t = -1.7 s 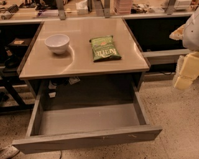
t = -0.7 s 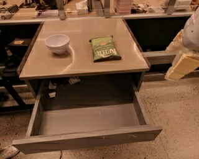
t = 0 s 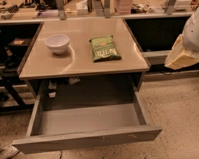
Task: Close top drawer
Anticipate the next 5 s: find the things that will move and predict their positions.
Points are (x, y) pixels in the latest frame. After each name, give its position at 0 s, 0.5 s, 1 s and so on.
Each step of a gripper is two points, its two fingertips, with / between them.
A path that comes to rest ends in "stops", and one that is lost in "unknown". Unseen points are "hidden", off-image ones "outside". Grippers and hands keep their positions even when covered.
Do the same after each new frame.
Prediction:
robot gripper: (165, 66)/(166, 62) (165, 66)/(166, 63) (166, 74)/(167, 70) (166, 89)/(167, 85) (164, 115)/(165, 109) (163, 119)/(164, 114) (160, 132)/(160, 127) (153, 149)/(154, 143) (150, 155)/(150, 151) (145, 158)/(146, 156) (140, 155)/(141, 151)

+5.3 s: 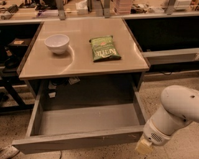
gray wooden drawer: (88, 114) (88, 114) (88, 111) (87, 108) (87, 104) (87, 100) (87, 96) (86, 94) stops
robot gripper: (136, 151)/(137, 146) (133, 144)/(134, 140) (131, 140)/(132, 136) (129, 137)/(130, 133) (127, 134)/(128, 130) (124, 127)/(125, 124) (120, 121)/(121, 118) (122, 119)/(123, 116) (126, 116)/(127, 113) (129, 111)/(130, 109) (128, 109)/(129, 106)

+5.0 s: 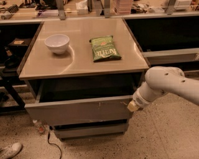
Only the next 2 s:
gray wooden drawer: (86, 94) (86, 91) (86, 89) (86, 87) (86, 85)
robot gripper: (128, 109)/(129, 106) (126, 106)/(127, 103) (124, 102)/(125, 99) (122, 98)/(123, 95) (120, 95)/(121, 92)

